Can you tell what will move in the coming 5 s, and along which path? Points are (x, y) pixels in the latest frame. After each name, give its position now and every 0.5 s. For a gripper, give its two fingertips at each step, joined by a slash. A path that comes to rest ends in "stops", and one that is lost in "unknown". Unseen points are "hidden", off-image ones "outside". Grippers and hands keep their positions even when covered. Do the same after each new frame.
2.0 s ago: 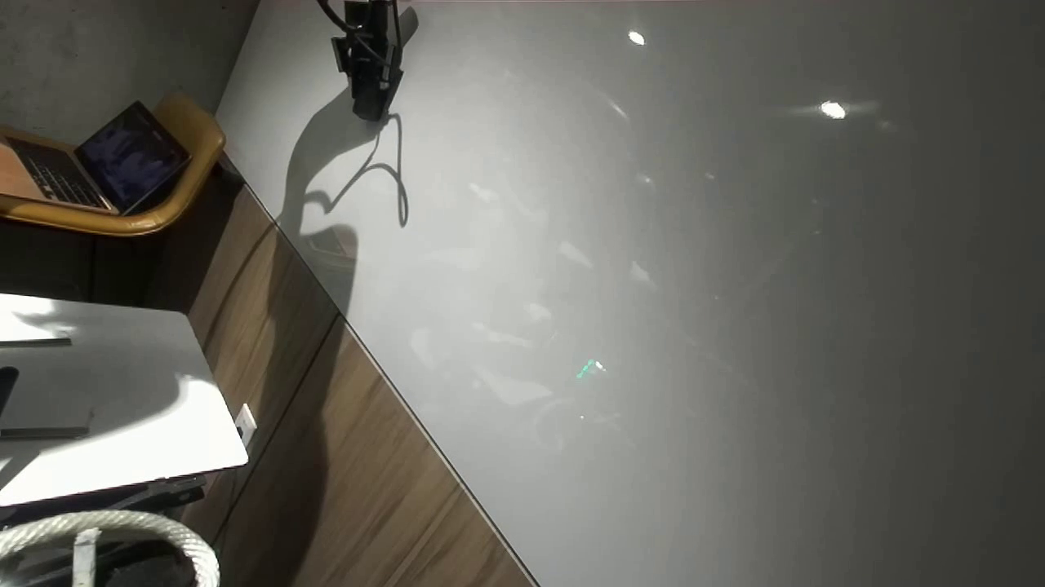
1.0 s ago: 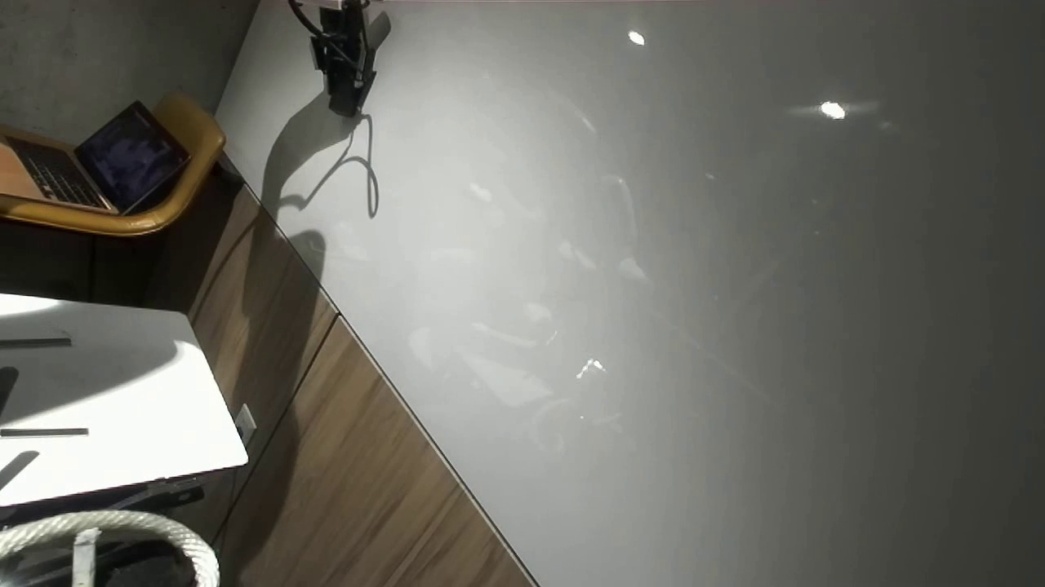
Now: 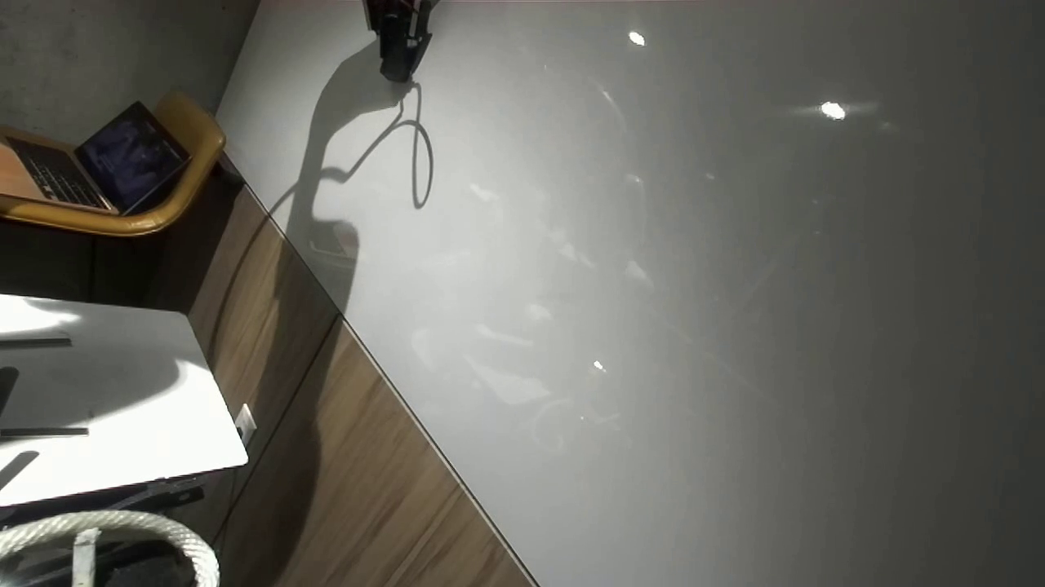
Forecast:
black whiteboard eraser: (405, 51) (423, 58) (414, 82) (355, 142) (280, 218) (170, 290) (191, 313) (209, 335) (177, 341) (147, 354) (147, 352)
gripper: (409, 63)/(390, 60) (448, 54)/(428, 54) (416, 103)/(395, 100) (353, 163)/(333, 157) (282, 237)/(262, 226) (148, 315)/(133, 297) (200, 357)/(183, 337) (194, 360)/(177, 337) (158, 367)/(144, 341) (129, 378)/(117, 350) (132, 380)/(116, 346)

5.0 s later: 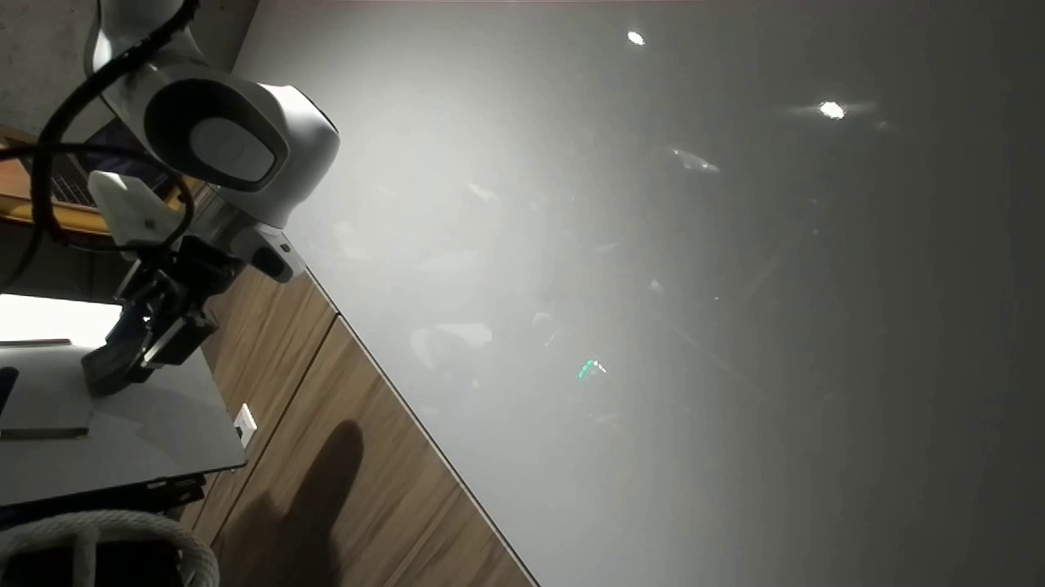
black whiteboard eraser: (147, 352) (171, 367) (173, 369) stops
gripper: (132, 380)/(116, 346) (136, 384)/(113, 336) (139, 380)/(115, 333) (129, 381)/(102, 335) (111, 411)/(80, 362) (111, 424)/(76, 375) (142, 413)/(105, 367) (156, 407)/(117, 363) (162, 393)/(123, 349) (179, 322)/(141, 280) (176, 323)/(137, 281)

